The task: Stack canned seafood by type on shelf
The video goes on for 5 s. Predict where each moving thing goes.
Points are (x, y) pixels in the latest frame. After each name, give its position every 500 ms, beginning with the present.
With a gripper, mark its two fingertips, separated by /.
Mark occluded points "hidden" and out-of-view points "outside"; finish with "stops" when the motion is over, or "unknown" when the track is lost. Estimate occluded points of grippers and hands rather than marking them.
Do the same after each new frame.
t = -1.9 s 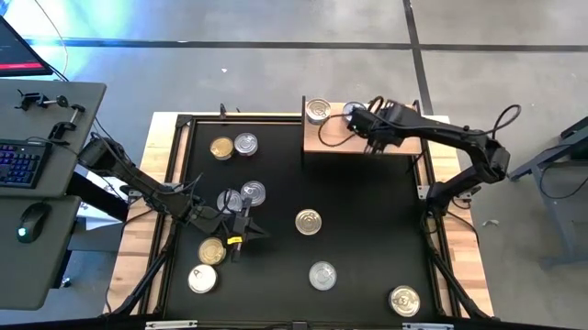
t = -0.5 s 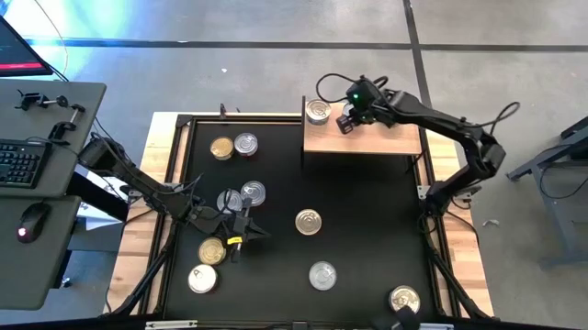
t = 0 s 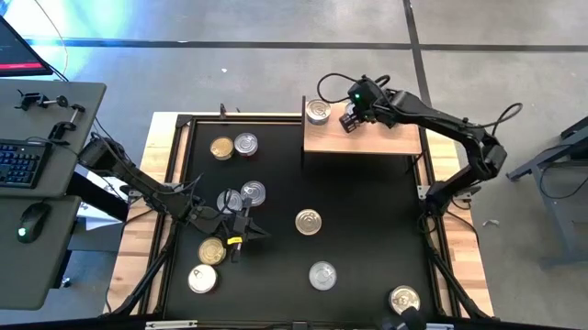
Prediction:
gold-lidded can with blue and orange label: (309, 222) (309, 222) (309, 222) (309, 222) (309, 222) (310, 222) (313, 222) (316, 222) (314, 224) (320, 177) (321, 134)
left gripper: (269, 235)/(268, 237) (258, 214)/(258, 217) (260, 205)/(260, 210) (279, 214)/(279, 220) (299, 222)/(299, 230) (312, 225)/(310, 234) (319, 225)/(315, 232) (327, 225)/(320, 231) (315, 230)/(309, 237) (275, 235)/(273, 241) (266, 241)/(264, 244)
right gripper: (359, 116)/(366, 122) (331, 177)/(337, 184) (317, 217)/(322, 225) (324, 227)/(329, 236) (332, 238)/(336, 248) (331, 239)/(335, 250) (326, 235)/(327, 245) (321, 230)/(320, 241) (314, 221)/(312, 234) (324, 173)/(314, 186) (328, 130)/(314, 140)

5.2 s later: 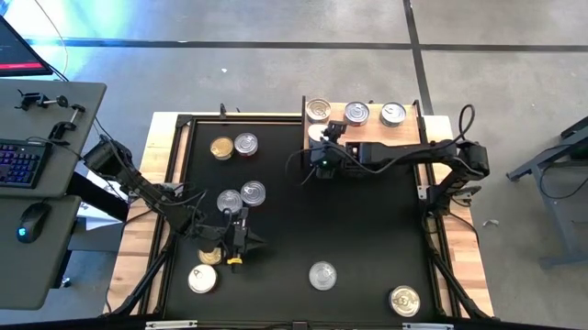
silver can with red label: (322, 275) (322, 275) (322, 275) (323, 273) (324, 272) (325, 270) (320, 265) (317, 264) (322, 262) (330, 259) (339, 230)
left gripper: (266, 242)/(264, 244) (266, 242)/(264, 244) (266, 242)/(264, 244) (283, 251)/(281, 255) (300, 260)/(297, 265) (317, 270)/(314, 276) (320, 257)/(313, 276) (322, 256)/(313, 274) (313, 249)/(306, 265) (301, 240)/(296, 253) (289, 240)/(285, 250)
right gripper: (326, 131)/(311, 141) (328, 131)/(310, 142) (325, 166)/(311, 176) (327, 207)/(316, 216) (330, 248)/(320, 256) (332, 290)/(324, 296) (329, 275)/(318, 284) (325, 266)/(312, 276) (331, 261)/(317, 272) (339, 256)/(323, 268) (348, 226)/(331, 237)

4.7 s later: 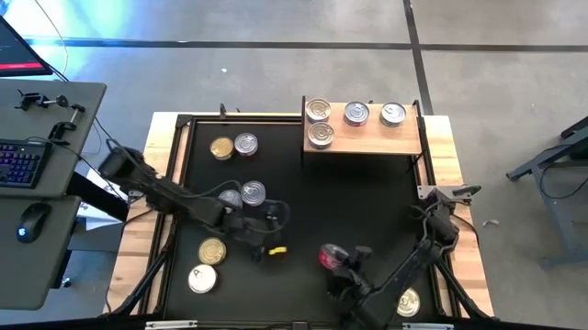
silver can with red label: (334, 258) (343, 212) (352, 166) (357, 137) stops
silver can with dark label: (230, 203) (230, 203) (230, 203) (230, 203) (230, 203) (230, 203) (230, 203) (230, 203) (251, 231) (279, 266) (291, 282)
left gripper: (297, 237)/(292, 248) (284, 243)/(281, 251) (272, 248)/(270, 254) (264, 253)/(262, 256) (264, 254)/(262, 257) (263, 256)/(261, 258) (262, 252)/(260, 255) (252, 221)/(251, 226) (254, 232)/(253, 237) (260, 253)/(258, 258) (280, 273)/(278, 281)
right gripper: (343, 254)/(326, 266) (351, 208)/(335, 218) (360, 162)/(344, 171) (364, 134)/(349, 142) (361, 134)/(348, 141) (358, 134)/(347, 140) (353, 143)/(341, 151) (321, 247)/(322, 254) (310, 265)/(313, 272) (305, 261)/(307, 268) (294, 275)/(298, 281)

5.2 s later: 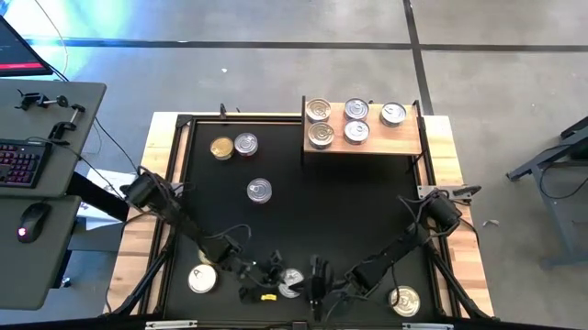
silver can with dark label: (291, 282) (293, 275) (291, 270) (288, 269) (285, 261) (286, 258) (286, 256) (286, 256) (285, 257) (312, 245) (348, 201)
left gripper: (292, 280)/(289, 291) (296, 270)/(288, 285) (290, 262)/(284, 279) (288, 272)/(283, 276) (284, 273)/(280, 279) (281, 272)/(277, 280) (287, 264)/(282, 271) (289, 263)/(284, 269) (288, 262)/(284, 268) (271, 248)/(268, 256) (266, 249)/(265, 256)
right gripper: (288, 286)/(293, 291) (306, 295)/(302, 301) (303, 290)/(299, 293) (294, 268)/(286, 279) (297, 260)/(289, 276) (307, 264)/(300, 282) (304, 267)/(300, 286) (297, 258)/(293, 276) (290, 254)/(284, 268) (319, 242)/(307, 256) (356, 197)/(342, 208)

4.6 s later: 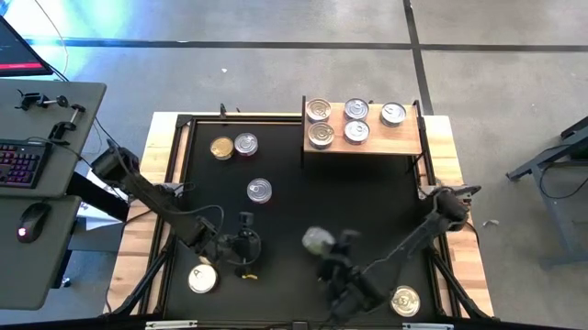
silver can with dark label: (319, 242) (356, 190) (392, 138) stops
gold-lidded can with blue and pink label: (404, 301) (404, 301) (404, 301) (404, 301) (404, 301) (404, 301) hidden hidden hidden hidden (337, 265)
left gripper: (266, 245)/(265, 253) (266, 250)/(265, 257) (266, 256)/(265, 260) (265, 257)/(263, 261) (264, 258)/(262, 262) (262, 255)/(261, 260) (262, 246)/(261, 251) (265, 245)/(264, 250) (266, 248)/(265, 252) (277, 259)/(276, 263) (288, 271)/(286, 275)
right gripper: (326, 239)/(313, 253) (363, 186)/(349, 197) (401, 133)/(384, 141) (394, 142)/(375, 149) (386, 151)/(366, 157) (382, 189)/(363, 198) (380, 268)/(366, 284) (377, 268)/(360, 278) (333, 244)/(323, 253) (347, 258)/(339, 265) (359, 269)/(353, 276)

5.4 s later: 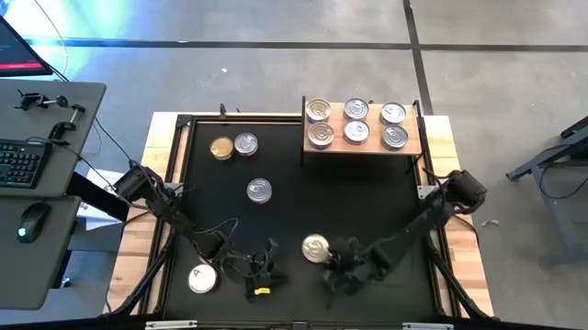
gold-lidded can with blue and pink label: (316, 248) (308, 240) (307, 239) (303, 245) (302, 245) (301, 246) (299, 247) (298, 250) (309, 260) (314, 266) (313, 264)
left gripper: (289, 278)/(287, 281) (293, 265)/(289, 270) (301, 246)/(297, 252) (302, 253)/(297, 258) (304, 251)/(299, 258) (306, 249)/(301, 258) (305, 246)/(299, 256) (293, 240)/(288, 253) (297, 251)/(293, 262) (308, 258)/(302, 274) (311, 257)/(305, 273)
right gripper: (331, 250)/(325, 259) (325, 258)/(322, 264) (333, 271)/(333, 275) (322, 259)/(325, 270) (315, 254)/(315, 266) (307, 250)/(304, 262) (301, 245)/(295, 258) (302, 246)/(295, 259) (314, 257)/(305, 269) (319, 263)/(310, 275) (319, 261)/(310, 273)

